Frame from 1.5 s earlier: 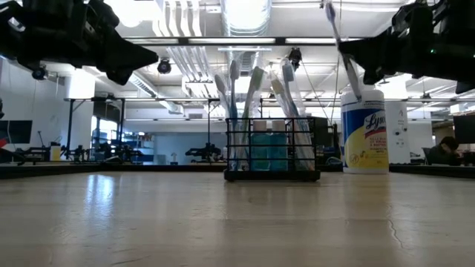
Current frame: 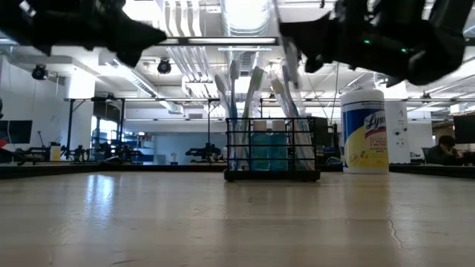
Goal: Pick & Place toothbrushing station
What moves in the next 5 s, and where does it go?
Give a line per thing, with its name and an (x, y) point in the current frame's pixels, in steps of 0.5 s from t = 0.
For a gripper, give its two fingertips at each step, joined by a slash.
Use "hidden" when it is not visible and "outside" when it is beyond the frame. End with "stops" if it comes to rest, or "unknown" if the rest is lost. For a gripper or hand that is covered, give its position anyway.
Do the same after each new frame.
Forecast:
wrapped purple toothbrush: (286, 37) (274, 37) (262, 36) (258, 35) (250, 27) (246, 25) (246, 25) (246, 26) (245, 27) (245, 28) (250, 25)
robot's left gripper: (164, 38)/(162, 35) (212, 17)/(210, 8) (246, 13)/(243, 0) outside outside outside stops
robot's right gripper: (281, 27)/(281, 27) (255, 11)/(255, 11) (251, 19)/(251, 19) (251, 20)/(251, 20) (272, 9)/(270, 14) outside outside outside/(381, 2) (378, 21)/(378, 22) (362, 34)/(362, 34) (340, 23)/(336, 28)

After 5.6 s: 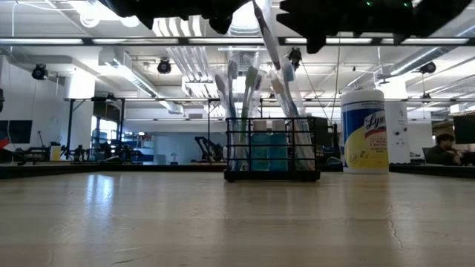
wrapped purple toothbrush: (262, 21) (263, 24) (263, 28) (260, 33) (268, 24) (293, 44) (302, 64) (296, 91) (304, 104) (302, 111) (304, 115)
robot's left gripper: outside outside outside (256, 0)/outside outside outside outside outside outside stops
robot's right gripper: (280, 6)/(277, 17) (261, 7)/(258, 19) (242, 12)/(240, 21) (247, 10)/(247, 11) (255, 2)/(255, 2) (285, 20)/(285, 20) (293, 48)/(293, 48) (282, 76)/(282, 76) (295, 93)/(295, 93) (293, 105)/(293, 105) (294, 110)/(295, 113)

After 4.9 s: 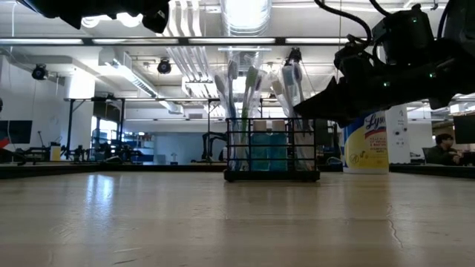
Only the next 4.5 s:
robot's left gripper: outside outside outside (135, 12)/(134, 12) (125, 49)/(125, 49) (123, 82)/(123, 82) stops
robot's right gripper: (294, 109)/(294, 111) (294, 82)/(295, 90) (323, 40)/(321, 49) (361, 18)/(361, 18) (377, 31)/(377, 31) (372, 57)/(372, 57) stops

